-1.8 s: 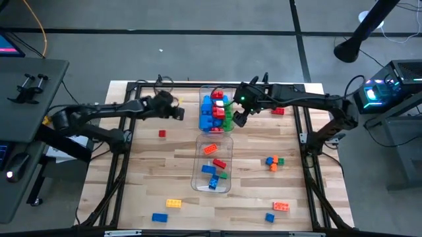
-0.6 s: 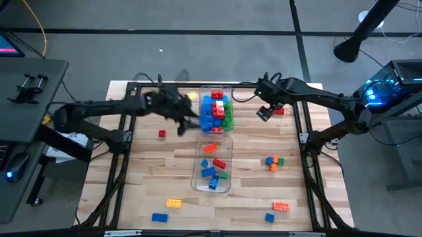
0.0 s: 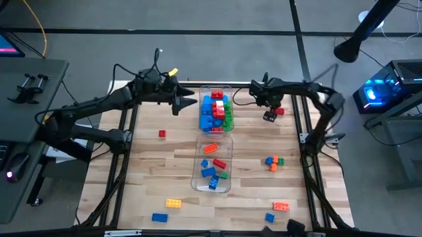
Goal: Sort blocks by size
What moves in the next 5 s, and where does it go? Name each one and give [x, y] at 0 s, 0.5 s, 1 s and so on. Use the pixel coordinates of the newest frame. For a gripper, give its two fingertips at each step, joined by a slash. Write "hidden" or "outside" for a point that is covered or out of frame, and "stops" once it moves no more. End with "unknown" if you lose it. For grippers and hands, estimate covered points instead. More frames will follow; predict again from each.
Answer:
red block: [278, 111] [278, 111] [257, 112] [241, 122] [229, 139] [219, 152] stops
long yellow block: [173, 203] [173, 203] [173, 203] [173, 203] [173, 203] [173, 203] hidden hidden hidden [193, 165] [212, 173]
robot's left gripper: [195, 93]/[197, 100] [196, 96]/[198, 103] [193, 75]/[195, 82] [192, 82]/[195, 87] [185, 109]/[186, 117] [172, 166]/[168, 176] [180, 197]/[177, 209] [175, 196]/[173, 207] [176, 192]/[176, 196] [200, 150]/[201, 154] [214, 170]/[215, 178]
robot's right gripper: [274, 115]/[279, 104] [280, 117]/[281, 108] [266, 117]/[269, 113] [226, 142]/[227, 137] [217, 161]/[224, 151] [216, 161]/[226, 152] [228, 161]/[237, 151] [230, 161]/[238, 150] [230, 161]/[238, 150] [239, 163]/[249, 153] [267, 166]/[281, 161]

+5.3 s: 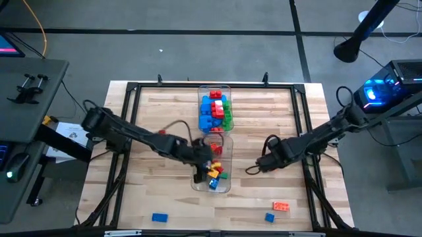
robot's left gripper: [212, 158]/[213, 170] [200, 139]/[203, 151] [191, 144]/[196, 154] [190, 148]/[195, 158] [191, 149]/[196, 158] [192, 145]/[196, 155] [173, 116]/[178, 126] [176, 121]/[181, 130] stops
robot's right gripper: [273, 164]/[288, 159] [271, 161]/[284, 157] [263, 155]/[274, 150] [262, 158]/[272, 151] [265, 160]/[272, 152] [264, 156]/[267, 152] [221, 150]/[225, 145] [220, 155]/[226, 145] [267, 168]/[278, 163] [269, 167]/[280, 165] [267, 167]/[275, 167]

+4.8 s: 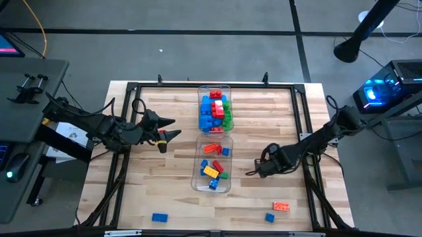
small red block: [162, 134] [162, 134] [162, 134] [162, 134] [162, 134] [162, 134] [162, 134] hidden [181, 136] [199, 153] [212, 165]
robot's left gripper: [176, 121]/[181, 130] [176, 121]/[181, 130] [176, 121]/[181, 130] [177, 123]/[182, 132] [160, 120]/[163, 130] [162, 132]/[161, 142] [164, 129]/[163, 139] [163, 135]/[163, 140] [176, 128]/[177, 131] [201, 157]/[201, 161] [218, 169]/[218, 174]
robot's right gripper: [265, 168]/[276, 167] [253, 160]/[257, 159] [212, 154]/[215, 151] [208, 155]/[216, 148] [212, 154]/[219, 147] [213, 158]/[220, 151] [213, 157]/[220, 151] [213, 157]/[220, 151] [215, 148]/[223, 141] [227, 134]/[236, 128] [228, 135]/[237, 129]

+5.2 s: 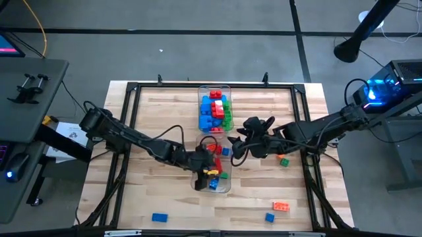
small orange block: [280, 155] hidden hidden [285, 158] [285, 158] [284, 160] hidden hidden [219, 156] [216, 160] [216, 161]
small green block: [284, 162] hidden [285, 163] [291, 172] [295, 182] stops
robot's left gripper: [217, 166]/[217, 176] [206, 143]/[208, 156] [203, 146]/[206, 158] [201, 151]/[203, 163] [200, 150]/[203, 162] [200, 150]/[203, 162] [199, 150]/[203, 162] [186, 128]/[189, 141] [185, 133]/[187, 146] [169, 190]/[167, 204] [160, 213]/[156, 229]
robot's right gripper: [229, 137]/[237, 130] [257, 158]/[267, 153] [275, 158]/[284, 151] [279, 161]/[286, 153] [281, 162]/[289, 154] [283, 163]/[292, 157] [281, 162]/[288, 158] [251, 147]/[256, 144] [215, 162]/[221, 154] [218, 152]/[227, 140] [222, 149]/[231, 136]

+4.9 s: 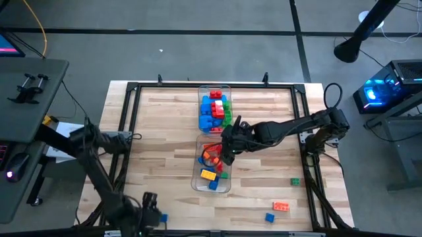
long yellow block: [208, 175] [208, 175] [208, 175] [208, 175] [208, 176] [204, 181] stops
long blue block: [160, 217] hidden hidden [195, 165] [208, 165] stops
long orange block: [281, 207] [281, 207] [281, 207] [281, 207] [281, 207] [281, 207] hidden hidden hidden [218, 154] [222, 152]
robot's left gripper: [159, 212]/[154, 227] [162, 210]/[159, 225] [163, 205]/[163, 213] [190, 166]/[191, 170] [213, 159]/[216, 168] [212, 148]/[214, 163] [207, 135]/[209, 151] [166, 103]/[163, 120] [163, 100]/[162, 118] [172, 110]/[172, 128] [172, 112]/[172, 129]
robot's right gripper: [222, 149]/[231, 137] [222, 149]/[231, 137] [228, 146]/[237, 134] [247, 152]/[259, 141] [263, 177]/[276, 168] [280, 211]/[289, 199] [283, 212]/[284, 196] [281, 206]/[282, 200] [253, 173]/[256, 168] [216, 163]/[222, 154] [246, 203]/[252, 188]

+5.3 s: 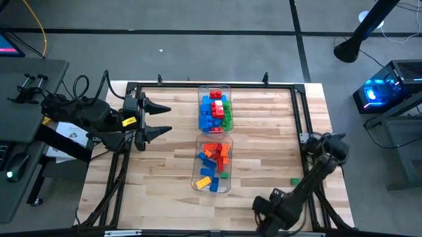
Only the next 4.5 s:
robot's right gripper: [264, 222]/[271, 206] [267, 227]/[272, 210] [268, 227]/[274, 211] [270, 221]/[272, 212] [251, 186]/[254, 180] [218, 169]/[224, 158] [251, 171]/[256, 156] [292, 185]/[295, 170] [297, 185]/[299, 171] [295, 188]/[297, 173]

